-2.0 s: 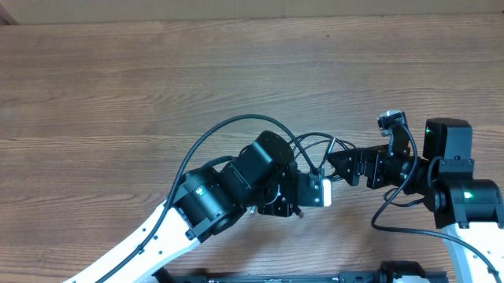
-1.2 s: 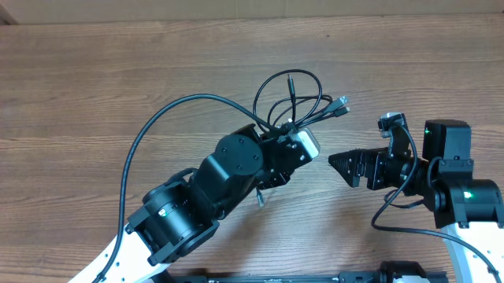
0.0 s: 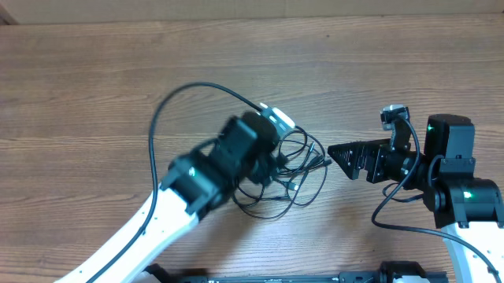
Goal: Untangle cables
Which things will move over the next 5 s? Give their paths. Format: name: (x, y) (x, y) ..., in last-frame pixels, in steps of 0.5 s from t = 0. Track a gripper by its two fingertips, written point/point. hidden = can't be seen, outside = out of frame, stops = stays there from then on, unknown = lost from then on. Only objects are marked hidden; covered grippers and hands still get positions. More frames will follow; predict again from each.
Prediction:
black cable with silver plugs: (272, 175) (272, 175) (273, 176) (270, 161) (266, 134) (259, 128) (254, 130) (254, 130) (254, 130) (251, 113) (244, 65)
black USB cable: (281, 171) (281, 171) (282, 171) (282, 161) (271, 141) (262, 140) (258, 143) (258, 143) (258, 143) (257, 136) (253, 115)
thin black cable: (293, 167) (293, 167) (293, 168) (296, 161) (284, 150) (279, 147) (280, 146) (280, 146) (280, 146) (280, 145) (278, 138)
robot's left gripper: (248, 129)/(279, 156) (226, 139)/(262, 151) (233, 146)/(255, 151) (250, 141)/(250, 141) (261, 78)/(261, 78) (259, 77)/(264, 79) (235, 100)/(257, 106) (228, 119)/(250, 120) (218, 115)/(241, 116) (248, 114)/(248, 114) (241, 56)/(241, 56)
robot's right gripper: (331, 150)/(358, 145) (333, 150)/(364, 146) (333, 150)/(364, 147) (333, 151)/(364, 147) (333, 152)/(364, 149) (333, 152)/(364, 149) (333, 152)/(364, 149) (333, 152)/(364, 149) (332, 151)/(364, 149) (322, 154)/(346, 150) (320, 154)/(342, 148)

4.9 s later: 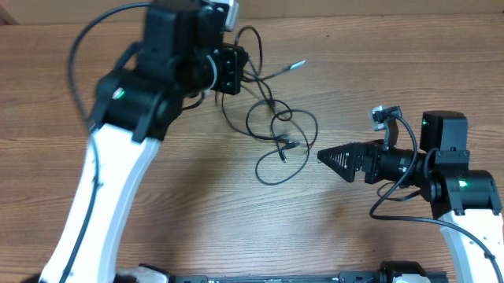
black cable with silver plugs: (246, 72) (240, 43) (179, 85) (118, 126) (64, 164) (36, 187) (8, 211) (13, 208) (23, 216) (31, 230) (31, 230)
thin black cable: (281, 140) (271, 134) stops
robot's left gripper: (247, 58)/(247, 59) (238, 30)/(238, 30) (189, 1)/(189, 1) (66, 33)/(66, 33) outside outside outside outside outside outside outside/(19, 171)

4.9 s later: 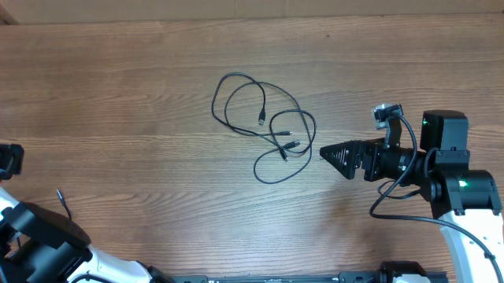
black USB cable: (250, 115) (250, 115) (250, 115) (250, 115) (250, 115) (251, 115) (259, 118) (275, 124) (278, 115) (275, 94) (270, 71)
robot's left gripper: (1, 216)/(17, 174) (63, 138)/(101, 114) (194, 89)/(233, 94) (237, 120)/(272, 123) (238, 130)/(273, 129) (236, 136)/(271, 136) (248, 136)/(260, 136) (254, 136)/(254, 136) (253, 120)/(253, 120) (262, 79)/(263, 79) (268, 45)/(268, 45)

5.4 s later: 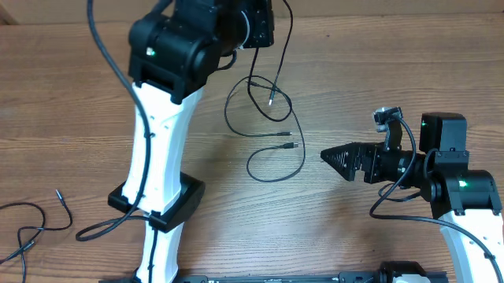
black USB cable: (266, 60) (231, 64) (197, 69) (169, 84) (136, 106) (99, 121) (78, 129) (66, 135) (54, 141) (61, 149) (76, 152)
robot's left gripper: (266, 18)/(266, 18) outside outside outside outside (19, 18)/(19, 18) outside outside outside outside (23, 132)/(23, 132)

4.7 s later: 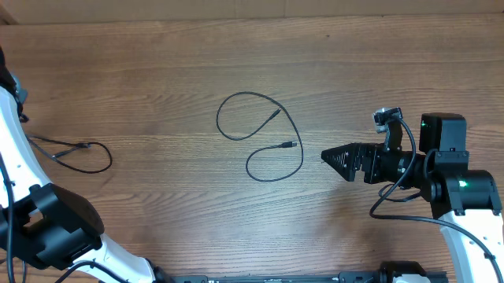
black USB cable: (65, 153) (83, 152) (91, 153) stops
thin black cable: (261, 135) (261, 135) (261, 135) (261, 135) (261, 135) (261, 135) (261, 135) (261, 135) (262, 139) (253, 121) (231, 114)
robot's left gripper: outside (39, 140)/(39, 140) (59, 151)/(68, 134) (69, 140)/(96, 111) (151, 105)/(187, 93) (220, 114)/(256, 116) (244, 141)/(277, 156) (244, 165)/(259, 170) (251, 171)/(251, 171) (259, 94)/(260, 94) (157, 91)/(157, 91)

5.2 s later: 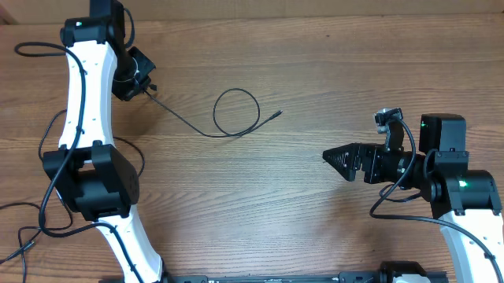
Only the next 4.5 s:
thin black cable: (219, 115) (214, 113) (193, 107) (178, 104) (179, 104) (180, 104) (180, 104) (180, 104) (168, 102) (152, 101)
robot's left gripper: (146, 89)/(146, 89) (152, 83)/(152, 83) (85, 65)/(85, 65) (76, 54)/(106, 36) (154, 57)/(189, 52) (179, 93)/(213, 97) (171, 96)/(204, 101) (170, 97)/(203, 103) (144, 99)/(178, 98) (100, 121)/(131, 104)

